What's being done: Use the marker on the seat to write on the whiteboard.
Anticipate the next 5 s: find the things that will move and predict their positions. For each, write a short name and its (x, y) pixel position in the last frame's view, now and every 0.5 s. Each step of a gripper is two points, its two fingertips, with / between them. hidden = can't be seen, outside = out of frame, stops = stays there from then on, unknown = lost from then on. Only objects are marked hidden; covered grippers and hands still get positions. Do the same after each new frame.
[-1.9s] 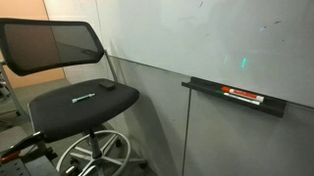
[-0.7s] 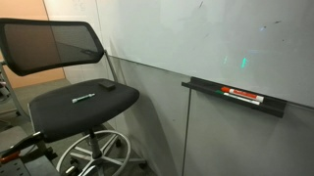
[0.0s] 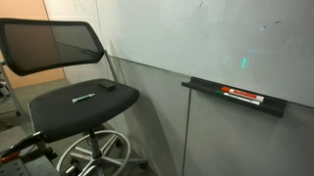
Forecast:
gripper: outside outside outside outside (114, 18)/(86, 24) (104, 41)/(77, 45) (105, 51)/(84, 57) (115, 62)/(96, 69) (109, 71)/(89, 76) (105, 74)/(85, 79) (105, 73)/(85, 77)

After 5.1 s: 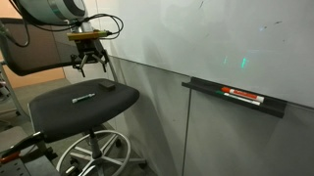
gripper: (105, 72)/(86, 77) (105, 70)/(86, 75) (105, 70)/(86, 75) (105, 70)/(86, 75) (105, 70)/(86, 75) (105, 72)/(85, 77) (99, 79)/(80, 83) (99, 82)/(83, 85) (94, 86)/(82, 89) (89, 88)/(79, 90) (89, 95)/(80, 96)

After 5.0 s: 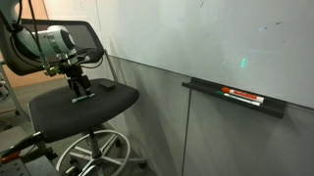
green and white marker: (83, 98) (83, 98) (84, 98) (85, 97) (85, 88) (91, 74) (101, 57) (112, 42) (121, 36) (126, 36) (128, 35)
gripper: (89, 95)/(80, 96) (88, 99)/(82, 99) (86, 99)/(84, 99) (87, 98)/(85, 98) (87, 90)/(86, 90) (92, 76)/(90, 76) (102, 59)/(100, 59) (116, 40)/(113, 41) (125, 35)/(123, 36) (128, 36)/(126, 37) (130, 36)/(128, 37)

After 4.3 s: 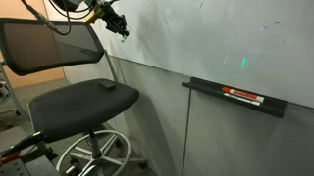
green and white marker: (125, 36) (127, 36) (129, 35) (131, 35) (132, 35) (133, 36) (135, 36) (139, 36) (140, 33) (141, 30) (142, 26)
gripper: (128, 35)/(126, 37) (129, 36)/(127, 38) (132, 35)/(130, 36) (132, 35)/(130, 36) (133, 30)/(131, 32) (134, 30)/(132, 31) (137, 37)/(134, 38) (141, 34)/(138, 36) (142, 32)/(140, 35) (143, 29)/(141, 31) (143, 25)/(141, 28)

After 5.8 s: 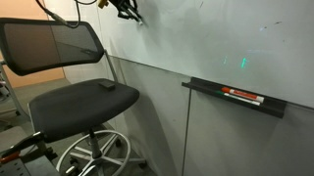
green and white marker: (140, 21) (140, 28) (140, 32) (138, 39) (134, 44) (134, 42) (133, 44) (136, 46) (141, 47) (143, 47) (146, 43)
gripper: (141, 18)/(139, 21) (141, 26)/(139, 28) (141, 30)/(139, 32) (140, 37)/(138, 40) (135, 44)/(133, 45) (136, 40)/(133, 42) (134, 44)/(131, 46) (138, 45)/(135, 47) (141, 45)/(139, 47) (143, 45)/(141, 47) (147, 41)/(144, 43)

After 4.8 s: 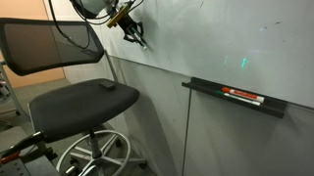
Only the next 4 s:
green and white marker: (145, 45) (147, 39) (146, 36) (135, 44) (119, 57) (108, 71) (100, 86) (91, 94) (93, 97)
gripper: (145, 43)/(143, 45) (148, 36)/(145, 38) (147, 33)/(145, 36) (135, 39)/(132, 41) (118, 55)/(115, 57) (110, 69)/(107, 70) (103, 84)/(99, 85) (93, 93)/(90, 93) (97, 94)/(91, 94)

